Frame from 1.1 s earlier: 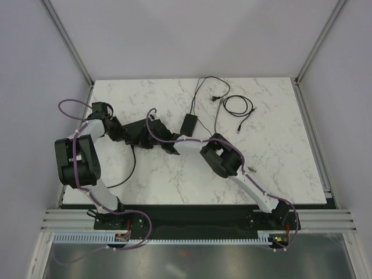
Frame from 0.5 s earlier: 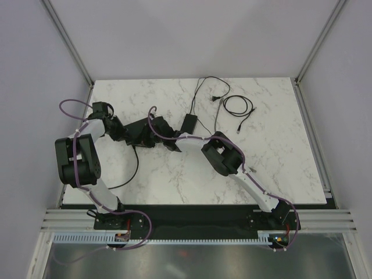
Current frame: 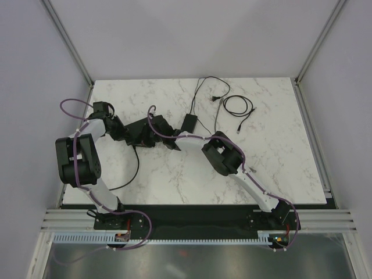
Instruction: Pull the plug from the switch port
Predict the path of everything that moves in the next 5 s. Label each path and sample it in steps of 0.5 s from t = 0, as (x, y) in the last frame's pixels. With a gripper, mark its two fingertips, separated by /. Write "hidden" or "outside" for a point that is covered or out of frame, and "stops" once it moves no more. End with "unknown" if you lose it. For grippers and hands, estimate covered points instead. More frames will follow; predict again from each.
black network cable: (134, 176) (126, 176) (139, 179) (155, 183) (188, 143) (215, 126) (220, 143) (221, 149) stops
robot's left gripper: (130, 137)/(131, 136) (130, 136)/(131, 136) (131, 134)/(133, 133) (126, 120)/(128, 118) (122, 120)/(125, 118) (122, 120)/(125, 118) (124, 120)/(127, 118) (125, 121)/(128, 119) (126, 121)/(129, 119) (128, 123)/(137, 117) (140, 132)/(155, 129)
robot's right gripper: (133, 145)/(134, 145) (137, 149)/(138, 149) (144, 148)/(145, 149) (163, 139)/(163, 139) (202, 103)/(203, 103) (247, 84)/(247, 84) (255, 122)/(255, 122) (261, 136)/(262, 137) (262, 136)/(266, 139) (250, 136)/(265, 142) (218, 151)/(236, 151)

